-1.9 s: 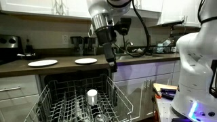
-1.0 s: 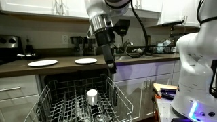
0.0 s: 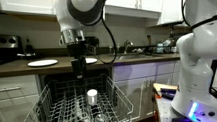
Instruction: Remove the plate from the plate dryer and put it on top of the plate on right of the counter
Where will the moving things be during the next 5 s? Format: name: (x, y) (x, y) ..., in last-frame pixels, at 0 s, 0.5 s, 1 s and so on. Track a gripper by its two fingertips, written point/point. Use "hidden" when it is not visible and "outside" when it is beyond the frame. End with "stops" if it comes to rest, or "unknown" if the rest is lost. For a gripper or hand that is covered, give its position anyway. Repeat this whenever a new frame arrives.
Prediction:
gripper: (87, 75)/(83, 82) (71, 85)/(67, 93) (60, 93)/(58, 102) (58, 98)/(57, 108) (58, 104)/(56, 116) (56, 113)/outside (53, 120)/outside outside outside outside (65, 119)/(65, 120)

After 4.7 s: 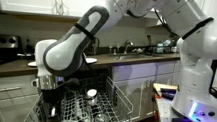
gripper: outside (67, 115)/(67, 116) (68, 111)/(67, 117) (66, 109)/(64, 120) (60, 114)/outside (59, 120)/outside outside outside outside (58, 121)/(58, 121) (59, 115)/(59, 120)

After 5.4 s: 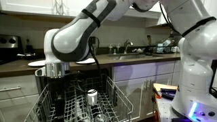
gripper: (61, 115)/outside (61, 117)/outside outside outside outside outside outside (59, 119)/(59, 119) (60, 120)/outside (59, 120)/outside (59, 121)/outside

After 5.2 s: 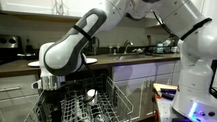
light gray plate: hidden hidden (69, 121) (69, 121) (68, 121) (67, 121) (66, 121) (65, 121) (66, 121) (66, 119) (68, 116)
gripper: outside outside outside outside outside outside outside (62, 120)/(62, 121) (64, 117)/(64, 118) (66, 113)/(66, 114) (68, 109)/(68, 110)

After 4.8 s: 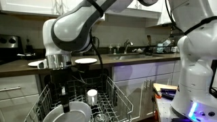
light gray plate: (67, 117) (69, 114) (71, 114) (72, 114) (73, 114) (74, 110) (77, 105) (77, 105) (78, 105) (79, 99) (83, 92)
gripper: (67, 111)/(67, 112) (69, 107)/(69, 108) (71, 108)/(71, 109) (72, 109)/(72, 109) (71, 108)/(71, 109) (72, 106)/(72, 107) (75, 99)/(75, 99) (75, 99)/(75, 99) (75, 99)/(75, 100) (76, 95)/(76, 95) (79, 89)/(79, 89)

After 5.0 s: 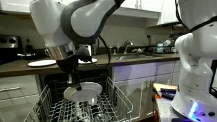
light gray plate: (83, 92) (87, 85) (88, 81) (90, 78) (91, 74) (91, 73) (91, 73) (90, 71) (89, 66) stops
gripper: (79, 89)/(79, 89) (83, 83)/(83, 84) (84, 80)/(84, 81) (85, 79)/(85, 80) (87, 73)/(87, 75) (87, 71)/(87, 72) (87, 72)/(87, 73) (87, 72)/(87, 73) (86, 66)/(86, 67) (85, 64)/(85, 65) (85, 64)/(85, 65)

